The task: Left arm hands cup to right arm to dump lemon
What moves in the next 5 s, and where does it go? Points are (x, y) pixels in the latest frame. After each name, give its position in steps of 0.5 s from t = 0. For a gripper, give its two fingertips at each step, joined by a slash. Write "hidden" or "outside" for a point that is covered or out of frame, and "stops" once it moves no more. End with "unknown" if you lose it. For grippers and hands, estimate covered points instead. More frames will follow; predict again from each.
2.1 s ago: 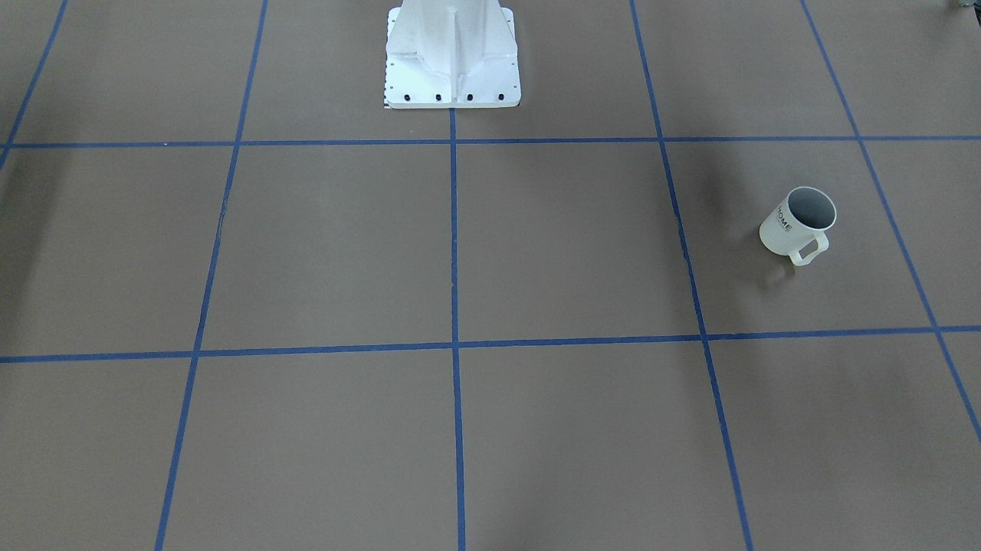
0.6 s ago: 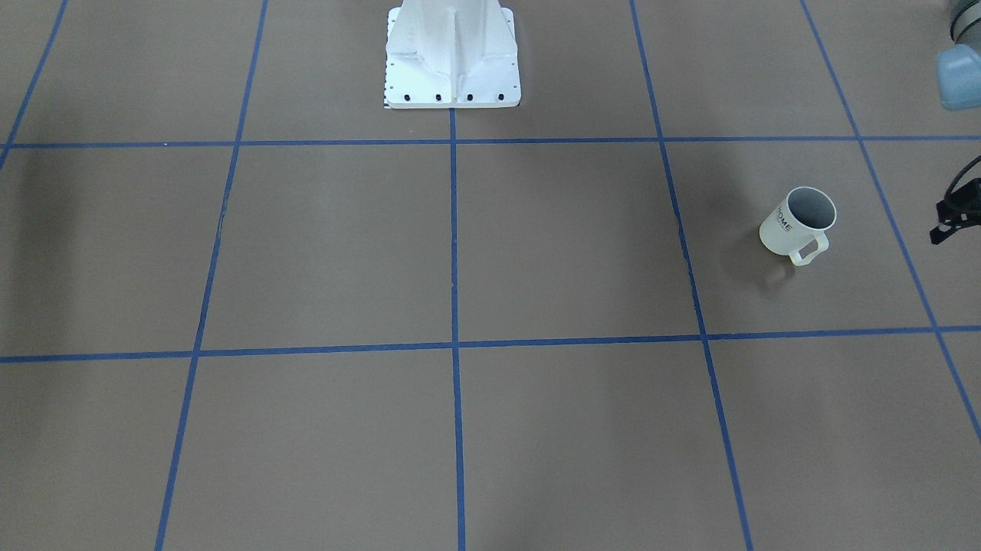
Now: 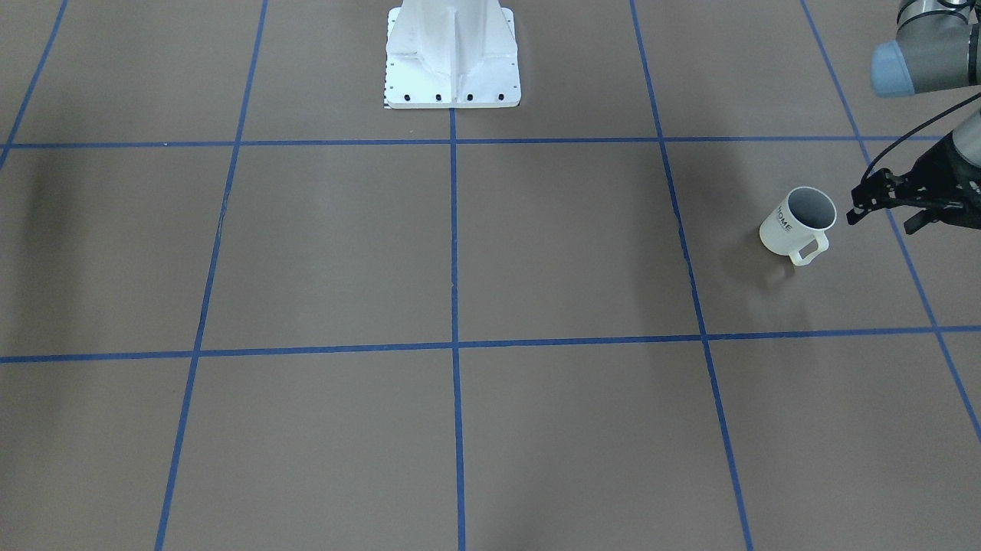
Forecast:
white mug: (797, 223) (797, 223) (794, 222) (790, 219) (778, 230) (747, 276) (716, 321) (640, 334) (578, 331) (528, 315) (477, 298)
yellow-green lemon: hidden hidden hidden hidden hidden hidden hidden (601, 346) (572, 336) (522, 320) (473, 303)
robot's left gripper: (898, 230)/(845, 221) (869, 225)/(819, 215) (852, 226)/(810, 218) (826, 225)/(815, 223) (819, 216)/(817, 216) (801, 257)/(799, 257) (749, 310)/(747, 310) (663, 325)/(662, 326) (575, 316)/(573, 317) (522, 298)/(520, 299) (500, 285)/(498, 286)
robot's right gripper: outside outside outside outside outside (44, 300)/outside (216, 302)/(137, 350) (378, 268)/(314, 302) (444, 237)/(387, 266) (460, 246)/(405, 271) (461, 248)/(406, 272)

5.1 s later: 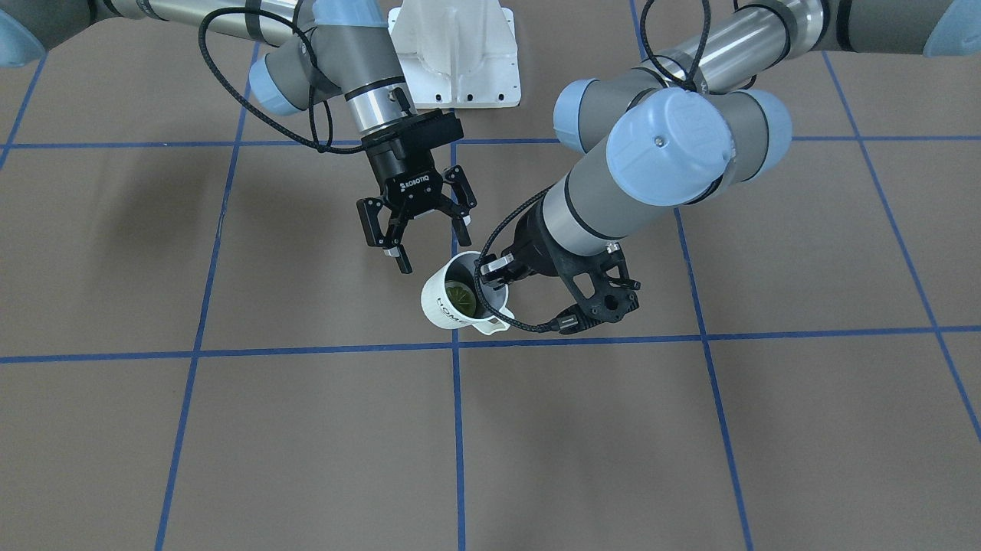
white mug: (463, 294) (456, 286) (451, 271) (448, 263) (446, 258) (445, 253) (442, 248) (430, 247) (363, 269) (296, 292) (191, 277)
yellow-green lemon: (458, 298) (452, 290) (445, 276) (442, 267) (440, 263) (439, 258) (436, 253) (424, 251) (359, 273) (295, 295) hidden
robot's left gripper: (496, 282)/(494, 283) (489, 276)/(486, 276) (481, 257)/(479, 258) (480, 253)/(478, 254) (480, 250)/(478, 250) (476, 243)/(474, 244) (467, 235)/(465, 236) (472, 228)/(452, 232) (499, 218)/(438, 227) (542, 247)/(482, 258) (571, 269)/(511, 280)
robot's right gripper: (461, 248)/(406, 272) (460, 247)/(406, 272) (459, 248)/(404, 273) (458, 249)/(403, 273) (457, 249)/(402, 274) (457, 250)/(402, 275) (457, 249)/(403, 274) (457, 250)/(407, 273) (455, 251)/(405, 274) (366, 292)/(308, 310) (217, 309)/(149, 321)

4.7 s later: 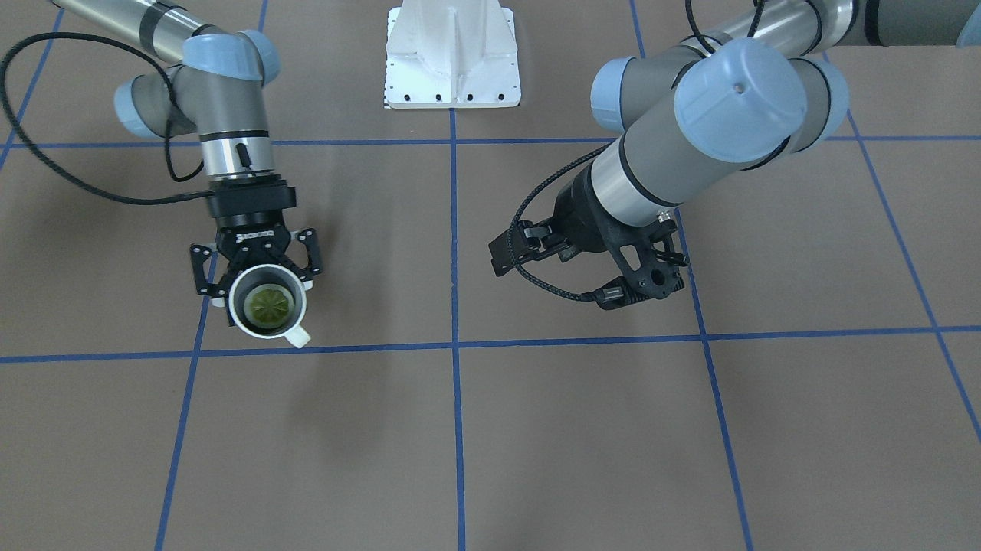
white mug: (267, 302) (135, 259) (3, 217) hidden hidden hidden hidden hidden hidden hidden hidden
robot's left gripper: (555, 256)/(496, 268) (591, 282)/(533, 294) (637, 313)/(578, 322) (637, 313)/(577, 321) (635, 314)/(574, 321) (633, 315)/(573, 322) (633, 317)/(572, 324) (636, 322)/(574, 328) (640, 328)/(578, 333) (630, 328)/(567, 333) (628, 328)/(565, 333)
robot's right gripper: (300, 309)/(237, 323) (148, 289)/(82, 302) (2, 215)/outside outside outside outside outside outside outside outside outside

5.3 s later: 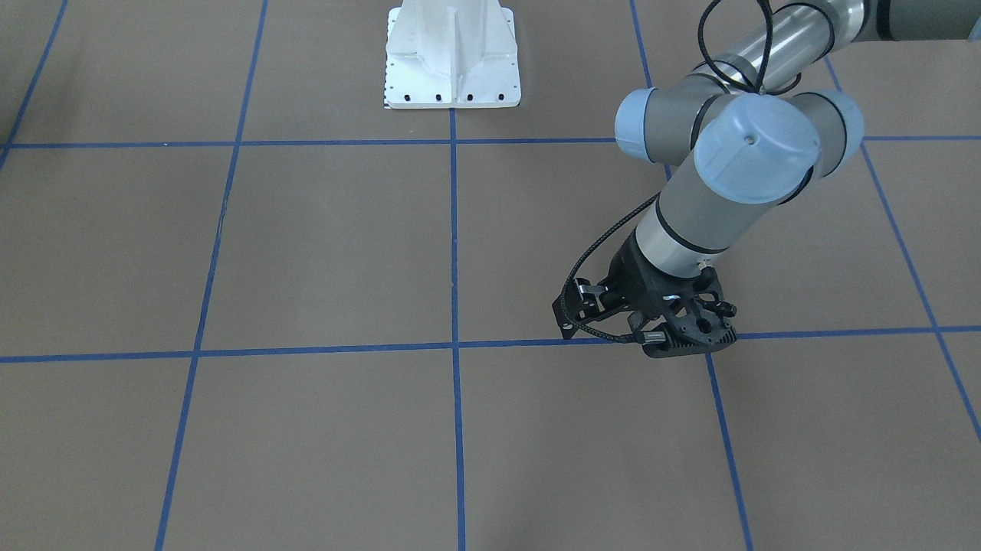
robot's right gripper: outside outside outside outside outside outside outside outside outside (185, 295)/(112, 318) (349, 272)/(288, 288)

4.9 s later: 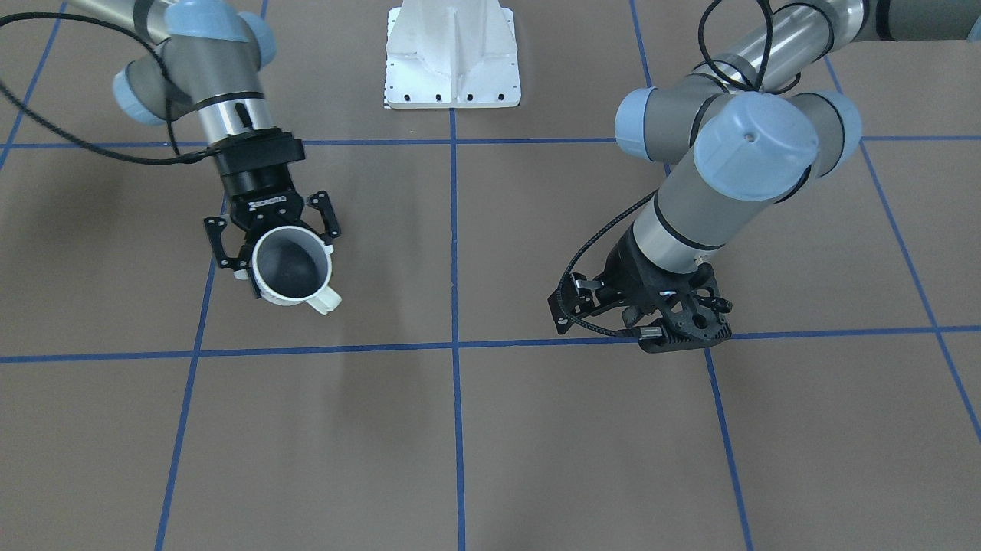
white mug: (291, 266) (333, 259) (376, 251) (378, 254) (380, 257) (380, 257) (380, 257) (380, 257) (380, 257) (395, 273) (416, 295)
robot's left gripper: (622, 323)/(561, 328) (565, 295)/(504, 300) (499, 247)/(439, 250) (468, 232)/(408, 234) (461, 245)/(404, 249) (440, 253)/(388, 257) (426, 251)/(389, 254) (423, 254)/(397, 255) (418, 255)/(402, 256) (411, 254)/(408, 255) (418, 262)/(415, 263)
robot's right gripper: (317, 279)/(254, 298) (383, 266)/(324, 277) (392, 268)/(334, 276) (396, 275)/(339, 280) (398, 274)/(341, 279) (398, 274)/(342, 279) (398, 274)/(341, 279) (399, 274)/(342, 279) (399, 273)/(342, 279) (400, 271)/(337, 277) (396, 273)/(332, 278)

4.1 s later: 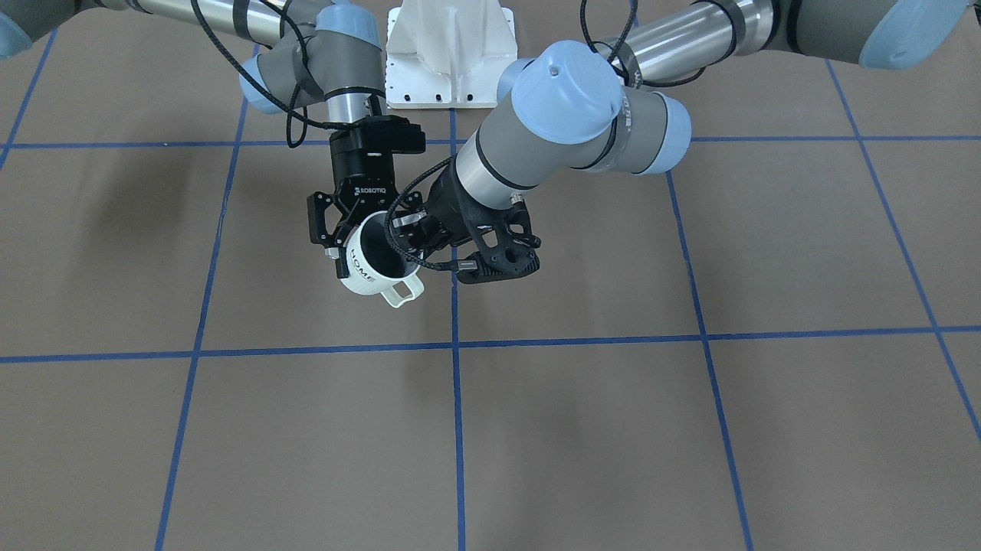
white mug: (380, 257) (401, 279) (422, 301) (460, 332) (604, 415) (715, 435) (784, 370) (853, 306) (853, 258) (807, 227) (804, 227)
robot's left gripper: (416, 255)/(405, 256) (411, 254)/(408, 255) (428, 272)/(426, 272) (512, 339)/(509, 340) (658, 430)/(656, 432) (811, 445)/(808, 446) (931, 405)/(928, 405) (932, 305)/(929, 305) (874, 244)/(872, 245) (830, 219)/(828, 220) (834, 215)/(810, 220)
robot's right gripper: (399, 273)/(342, 279) (399, 271)/(335, 277) (395, 273)/(332, 278) (399, 268)/(334, 275) (375, 288)/(302, 308) (281, 305)/(202, 341) (137, 275)/(49, 301) (44, 203)/outside outside outside outside

